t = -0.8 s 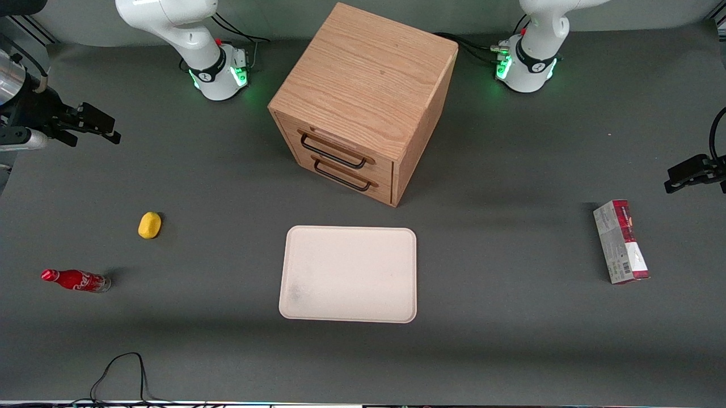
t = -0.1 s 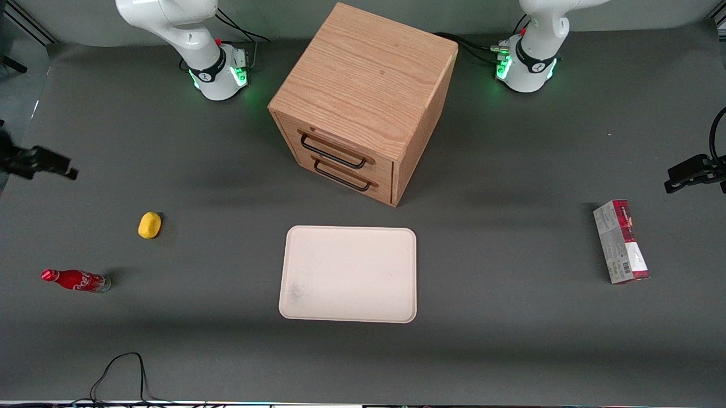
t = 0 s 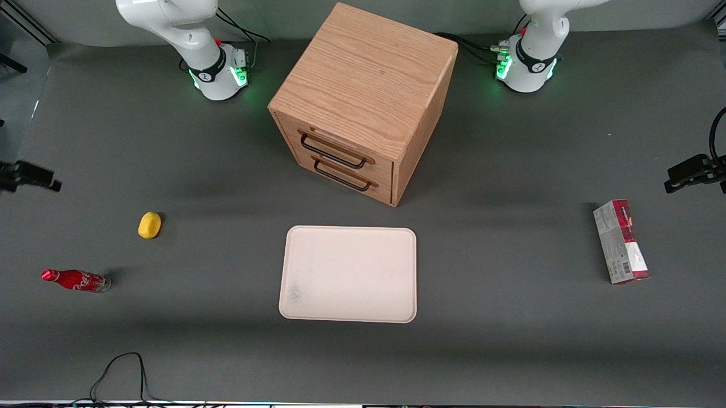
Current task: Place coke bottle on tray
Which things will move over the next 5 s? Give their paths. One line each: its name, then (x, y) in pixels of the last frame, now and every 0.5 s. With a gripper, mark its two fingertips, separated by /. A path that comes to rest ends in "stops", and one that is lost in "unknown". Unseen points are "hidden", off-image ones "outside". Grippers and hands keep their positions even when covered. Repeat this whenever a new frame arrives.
red coke bottle: (79, 280) (79, 280) (79, 280) (79, 280) (79, 280) (77, 281) (95, 263) (180, 259) (269, 287) (297, 298) (299, 298)
gripper: (21, 188)/(61, 187) (19, 246)/(57, 239) (27, 271)/(64, 262) (39, 283)/(75, 273) (52, 281)/(70, 276) (52, 284)/(64, 280) (58, 264)/(72, 260) (152, 256)/(167, 253) (261, 287)/(274, 284) (282, 297)/(296, 294) (254, 293)/(291, 288)

